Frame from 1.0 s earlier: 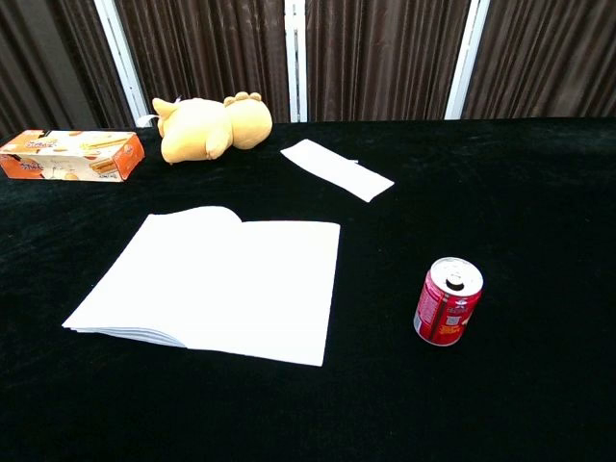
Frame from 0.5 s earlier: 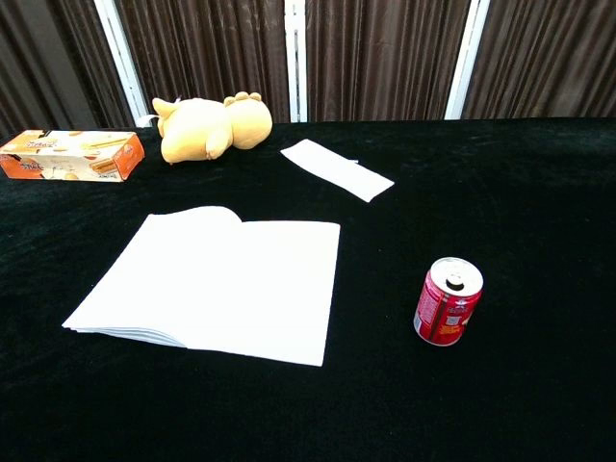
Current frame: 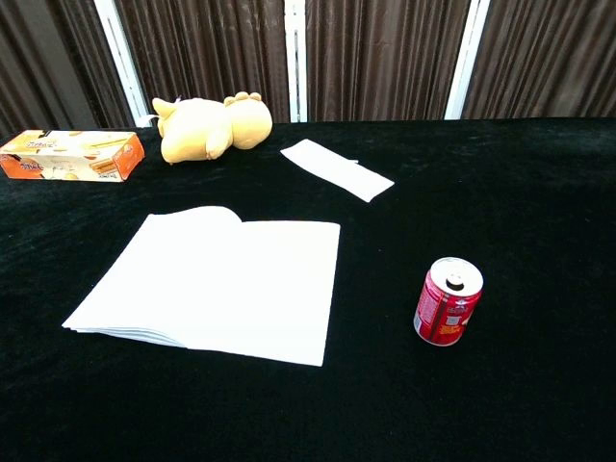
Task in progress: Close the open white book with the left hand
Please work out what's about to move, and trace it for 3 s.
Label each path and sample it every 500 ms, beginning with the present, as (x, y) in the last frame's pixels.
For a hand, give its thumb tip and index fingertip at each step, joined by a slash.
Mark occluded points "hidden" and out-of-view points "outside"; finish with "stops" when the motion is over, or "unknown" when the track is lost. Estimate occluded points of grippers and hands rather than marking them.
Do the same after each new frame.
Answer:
white book: (218, 284) (218, 284) (218, 284) (220, 282) (232, 272) (237, 262) (281, 272)
left robot hand: outside (15, 322)/(64, 193) (81, 335)/(134, 220) (113, 333)/(164, 232) (121, 306)/(169, 227) (133, 276)/(184, 193) (196, 248)/(249, 157)

